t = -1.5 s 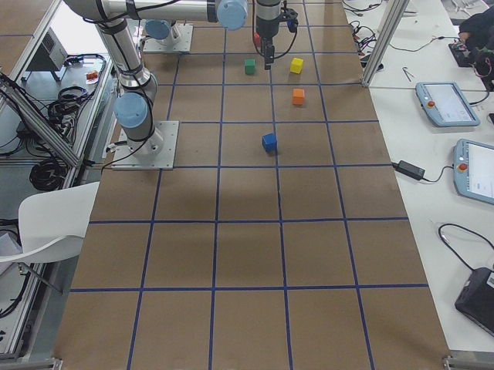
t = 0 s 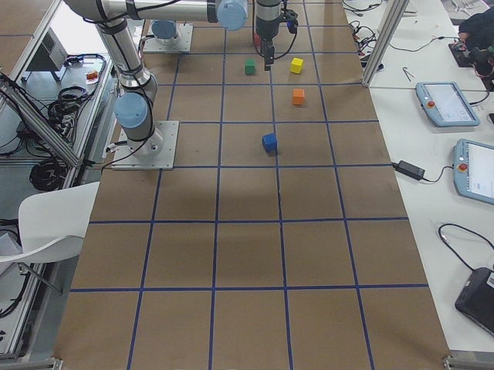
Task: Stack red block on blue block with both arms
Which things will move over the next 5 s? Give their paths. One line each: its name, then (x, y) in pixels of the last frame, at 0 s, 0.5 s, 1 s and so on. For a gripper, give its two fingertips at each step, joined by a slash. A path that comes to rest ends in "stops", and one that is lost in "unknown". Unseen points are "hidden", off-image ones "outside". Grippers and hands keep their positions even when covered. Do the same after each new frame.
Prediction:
red block: (258, 39) (258, 39) (258, 40) (262, 52) (266, 64) (270, 76) stops
left gripper: (259, 42)/(259, 35) (259, 41)/(259, 36) (259, 42)/(259, 37) (263, 54)/(263, 49) (266, 66)/(266, 61) (270, 78)/(270, 72) (272, 70)/(272, 64) (272, 62)/(272, 56) (272, 55)/(272, 48) (272, 47)/(272, 41) (272, 46)/(272, 40)
right gripper: (268, 70)/(268, 63) (268, 70)/(268, 63) (268, 70)/(268, 63) (268, 71)/(268, 64) (269, 71)/(269, 64) (269, 72)/(269, 65) (272, 73)/(272, 66) (274, 74)/(274, 67) (274, 75)/(274, 68) (275, 75)/(275, 69) (274, 80)/(273, 73)

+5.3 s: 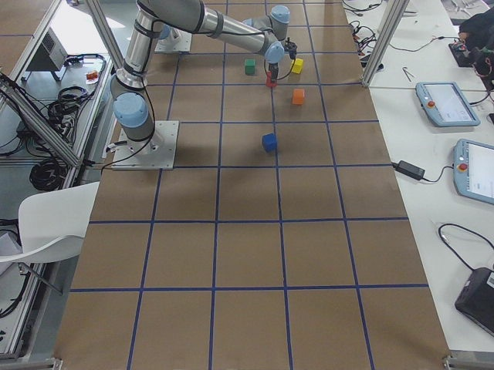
red block: (272, 79) (272, 77) (274, 77) (276, 85) (275, 107) (274, 124) (272, 128) (271, 131) stops
left gripper: (272, 45)/(272, 39) (272, 45)/(272, 39) (270, 40)/(270, 33) (269, 32)/(269, 26) outside outside outside outside outside outside outside
right gripper: (273, 82)/(272, 76) (274, 79)/(273, 73) (276, 80)/(274, 73) (278, 87)/(275, 81) (278, 110)/(274, 104) (278, 127)/(272, 121) (277, 131)/(270, 125) (275, 134)/(268, 128) (274, 137)/(267, 130) stops

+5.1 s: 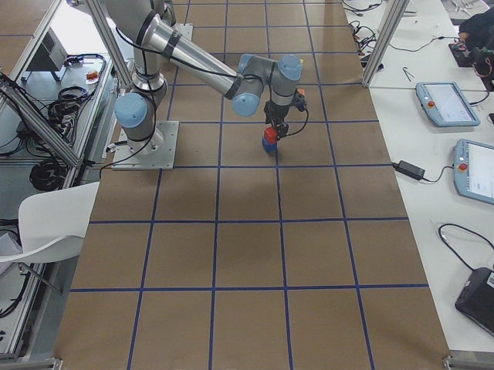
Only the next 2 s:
right gripper: (278, 138)/(269, 126) (269, 114)/(265, 104) (260, 92)/(261, 83) (258, 79)/(259, 71) (256, 67)/(257, 60)

